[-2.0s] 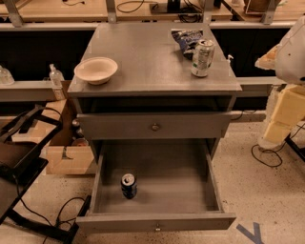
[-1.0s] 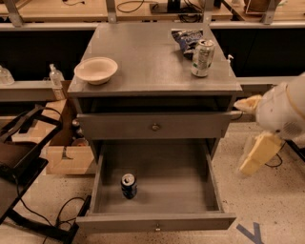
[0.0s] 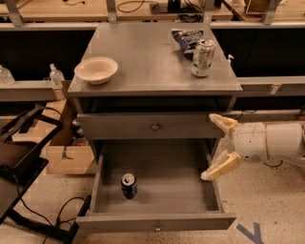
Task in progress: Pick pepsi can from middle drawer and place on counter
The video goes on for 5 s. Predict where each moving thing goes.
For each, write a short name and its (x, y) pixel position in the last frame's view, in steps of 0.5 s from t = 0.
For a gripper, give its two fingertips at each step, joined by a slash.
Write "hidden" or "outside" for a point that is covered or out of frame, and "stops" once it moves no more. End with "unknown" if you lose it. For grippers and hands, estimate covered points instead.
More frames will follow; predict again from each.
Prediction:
dark blue Pepsi can: (129, 186) (129, 186) (129, 186) (129, 186) (129, 186) (129, 186) (129, 186) (129, 186) (129, 186) (126, 189) (124, 192)
robot gripper: (210, 115)/(202, 177) (200, 122)/(191, 180) (180, 140)/(171, 190) (174, 146)/(166, 193) (169, 151)/(161, 196) (157, 152)/(150, 195) (146, 152)/(139, 193) (135, 159)/(130, 199) (128, 168)/(124, 203) (123, 173)/(120, 201) (118, 179)/(116, 198)

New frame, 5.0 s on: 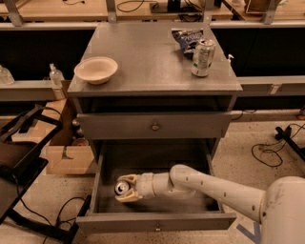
dark blue Pepsi can: (124, 192) (131, 184) (136, 171) (139, 148) (143, 128) (146, 112) (147, 89) (144, 55) (139, 35) (138, 20) (142, 17)
robot gripper: (118, 179)/(116, 198) (125, 171)/(124, 191) (128, 156)/(128, 178) (131, 130)/(130, 154) (134, 108)/(132, 132) (137, 92)/(134, 114) (139, 66)/(134, 88) (136, 34)/(130, 50) (131, 16)/(125, 27) (129, 3)/(123, 10) (131, 0)/(126, 6)

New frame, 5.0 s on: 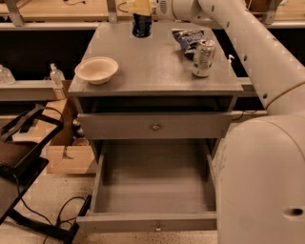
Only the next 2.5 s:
dark blue Pepsi can: (142, 17) (139, 24) (132, 37) (128, 42) stops
robot gripper: (131, 0)/(126, 6) (129, 7)/(124, 13) (124, 21)/(120, 25) (120, 27)/(116, 31) (119, 28)/(114, 33) (119, 26)/(114, 34)

